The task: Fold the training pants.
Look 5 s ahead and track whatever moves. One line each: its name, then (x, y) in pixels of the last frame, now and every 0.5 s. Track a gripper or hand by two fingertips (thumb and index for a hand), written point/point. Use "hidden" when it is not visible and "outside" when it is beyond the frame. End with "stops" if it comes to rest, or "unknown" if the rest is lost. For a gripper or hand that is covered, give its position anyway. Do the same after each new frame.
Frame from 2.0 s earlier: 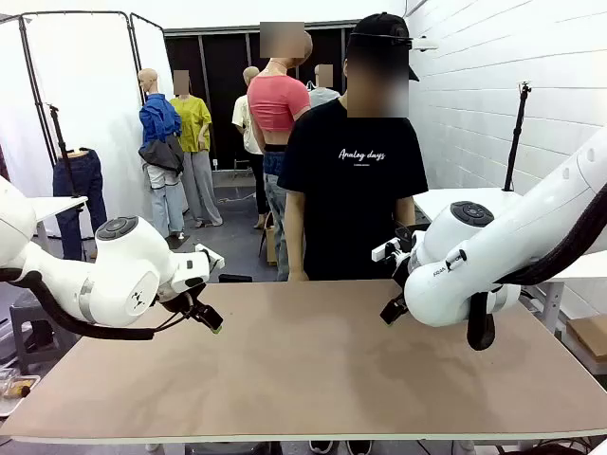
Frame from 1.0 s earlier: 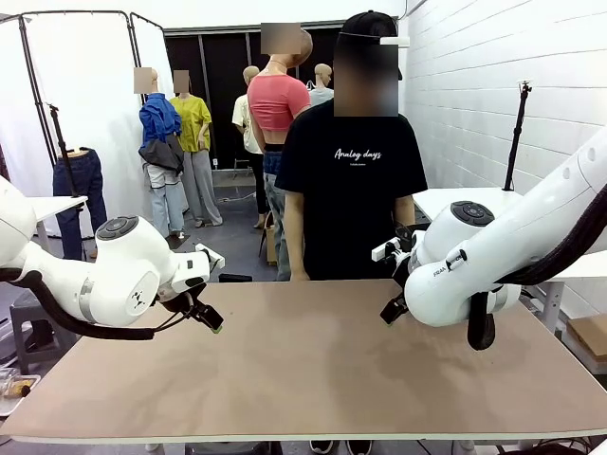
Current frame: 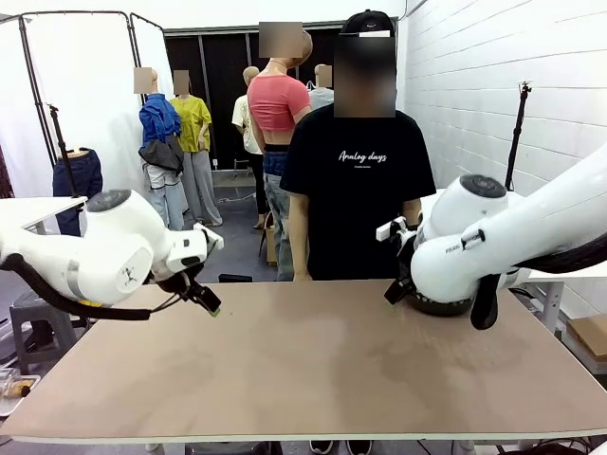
gray training pants: hidden (443, 271) (443, 271) (443, 271) (443, 271) (443, 271) (443, 271) (450, 257) (403, 140) (325, 175) (312, 180)
hand on the left: (312, 286)/(304, 298) (314, 286)/(306, 298) (325, 281)/(319, 292) (348, 269)/(342, 281) (429, 210)/(427, 224) (453, 256)/(450, 270) (455, 257)/(450, 271) (448, 232)/(452, 248) (381, 134)/(393, 138) (315, 192)/(334, 202) (297, 190)/(311, 199)
hand on the right: outside outside outside outside outside outside outside outside (408, 156)/(418, 165) (362, 181)/(354, 191) (346, 170)/(335, 187)
robot's left gripper: (216, 311)/(190, 296) (206, 275)/(179, 260) (204, 264)/(177, 248) stops
robot's right gripper: (418, 286)/(392, 303) (427, 253)/(399, 270) (433, 230)/(403, 247) stops

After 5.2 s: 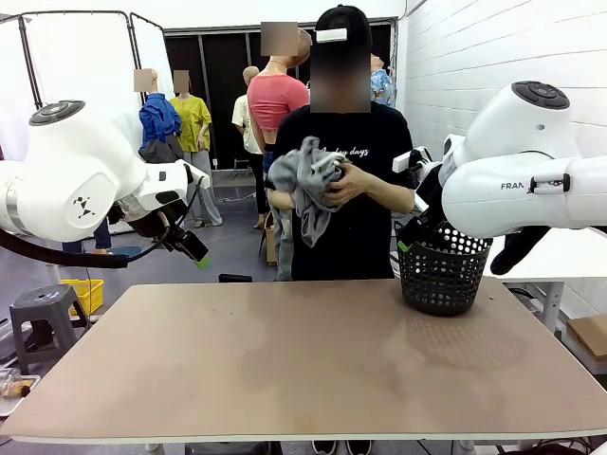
gray training pants: (306, 182) (322, 219) (315, 238) (316, 260) (322, 296) (324, 324) (318, 324) (314, 320) (312, 261) (311, 239) (310, 218)
hand on the left: (289, 190)/(303, 198) (288, 209)/(294, 233) (299, 174)/(306, 185) (302, 198)/(304, 207) (294, 237)/(293, 248) (281, 230)/(279, 241) (272, 225)/(270, 238) (269, 224)/(268, 236) (260, 146)/(261, 156) (249, 110)/(245, 122) (238, 74)/(230, 88)
hand on the right: (340, 166)/(327, 185) (334, 178)/(327, 198) (321, 182)/(314, 193) (342, 221)/(338, 231) (365, 255)/(364, 268) (361, 244)/(358, 255) (360, 236)/(356, 244) (358, 223)/(357, 234) (361, 144)/(364, 155) (360, 110)/(358, 124) (358, 77)/(352, 92)

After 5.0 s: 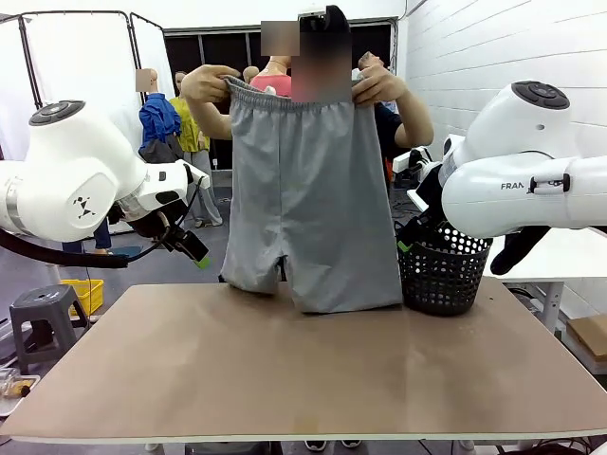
gray training pants: (310, 218) (323, 225) (332, 227) (328, 225) (324, 222) (319, 217) (312, 205) (309, 206) (308, 207) (307, 211) (307, 218)
hand on the left: (238, 74)/(230, 88) (284, 92)/(277, 100) (312, 105)/(307, 113) (310, 101)/(305, 108) (309, 97)/(303, 104) (308, 91)/(301, 99) (312, 77)/(305, 90) (319, 79)/(314, 94) (324, 79)/(319, 93) (318, 87)/(315, 102) (307, 104)/(305, 119)
hand on the right: (358, 77)/(352, 92) (344, 99)/(336, 114) (335, 107)/(328, 117) (331, 105)/(325, 114) (327, 104)/(322, 112) (329, 111)/(324, 119) (344, 168)/(339, 179) (340, 226)/(333, 239) (348, 219)/(341, 231) (347, 191)/(339, 203) (334, 157)/(328, 170)

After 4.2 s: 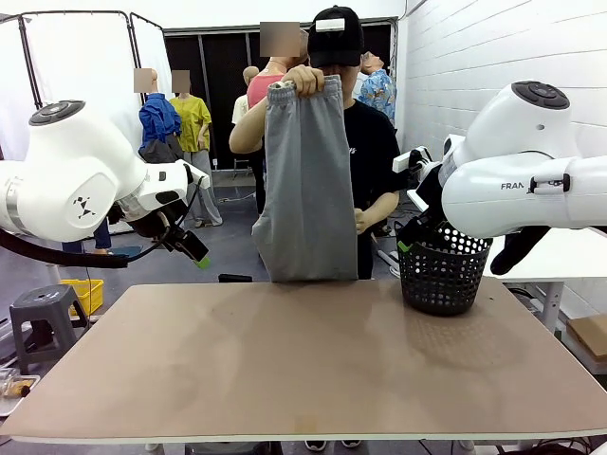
gray training pants: (307, 207) (307, 214) (307, 221) (306, 226) (304, 226) (305, 226) (309, 225) (313, 224) (314, 225) (315, 227) (316, 232)
hand on the left: (324, 77)/(321, 91) (314, 94)/(311, 108) (303, 110)/(301, 126) (299, 121)/(297, 138) (306, 123)/(302, 140) (314, 125)/(310, 145) (337, 121)/(318, 152) (349, 121)/(323, 154) (351, 125)/(324, 157) (351, 131)/(324, 163) (354, 145)/(327, 175)
hand on the right: (354, 210)/(345, 223) (342, 177)/(335, 190) (330, 144)/(324, 157) (332, 125)/(331, 136) (356, 127)/(364, 133) (379, 201)/(389, 210) (392, 251)/(397, 263) (402, 253)/(407, 266) (401, 253)/(405, 266) (397, 256)/(401, 269) (392, 263)/(396, 275)
robot's left gripper: (204, 264)/(176, 248) (204, 264)/(176, 248) (204, 264)/(176, 248) (204, 264)/(176, 248) (204, 264)/(176, 248) (204, 264)/(176, 248) (204, 264)/(176, 248) (204, 264)/(176, 248) (204, 264)/(176, 248) (203, 265)/(176, 248) (178, 278)/(167, 249)
robot's right gripper: (433, 230)/(403, 247) (433, 230)/(403, 247) (433, 230)/(403, 247) (433, 230)/(403, 247) (433, 230)/(403, 247) (433, 230)/(403, 247) (433, 230)/(403, 247) (433, 230)/(403, 247) (433, 230)/(403, 247) (433, 229)/(404, 247) (445, 226)/(432, 255)

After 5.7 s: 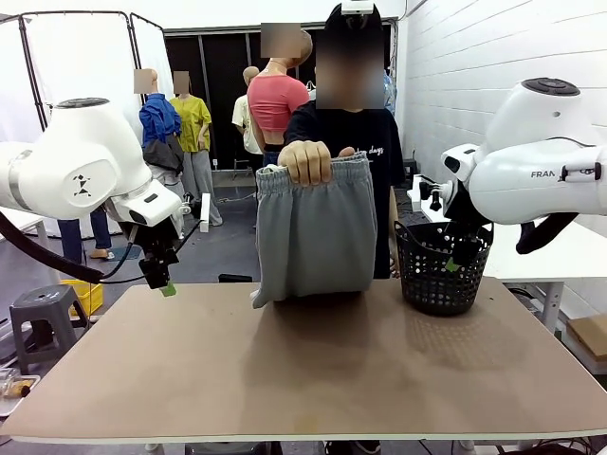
hand on the left: (352, 151)/(326, 181) (357, 151)/(330, 180) (347, 160)/(334, 182) (346, 162)/(338, 181) (346, 164)/(340, 182) (348, 165)/(342, 183) (348, 166)/(343, 184) (348, 168)/(344, 186) stops
robot's left gripper: (171, 293)/(175, 263) (171, 293)/(177, 264) (186, 291)/(193, 264) (204, 284)/(215, 256) (229, 272)/(235, 244) (250, 262)/(251, 234) (251, 265)/(253, 237) (268, 255)/(267, 227) (288, 253)/(286, 226) (294, 245)/(292, 219) (303, 237)/(299, 216)
robot's right gripper: (451, 235)/(450, 267) (448, 236)/(447, 268) (427, 244)/(430, 273) (411, 244)/(417, 271) (388, 234)/(395, 261) (378, 229)/(385, 257) (379, 232)/(387, 259) (367, 232)/(375, 260) (357, 229)/(368, 258) (346, 222)/(358, 250) (346, 215)/(358, 243)

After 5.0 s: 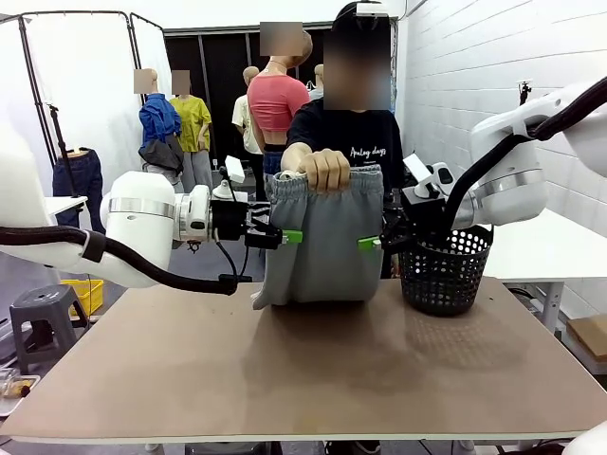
hand on the left: (349, 171)/(344, 189) (352, 173)/(346, 191) (351, 175)/(345, 193) (350, 175)/(344, 194) (366, 171)/(357, 163) (328, 176)/(322, 186) (280, 238)/(275, 250) (277, 266)/(270, 279) (274, 271)/(268, 284) stops
robot's left gripper: (303, 237)/(299, 216) (311, 237)/(307, 220) (313, 227)/(311, 219) (309, 224)/(309, 223) stops
robot's right gripper: (346, 215)/(358, 243) (344, 212)/(352, 231) (343, 220)/(346, 224) stops

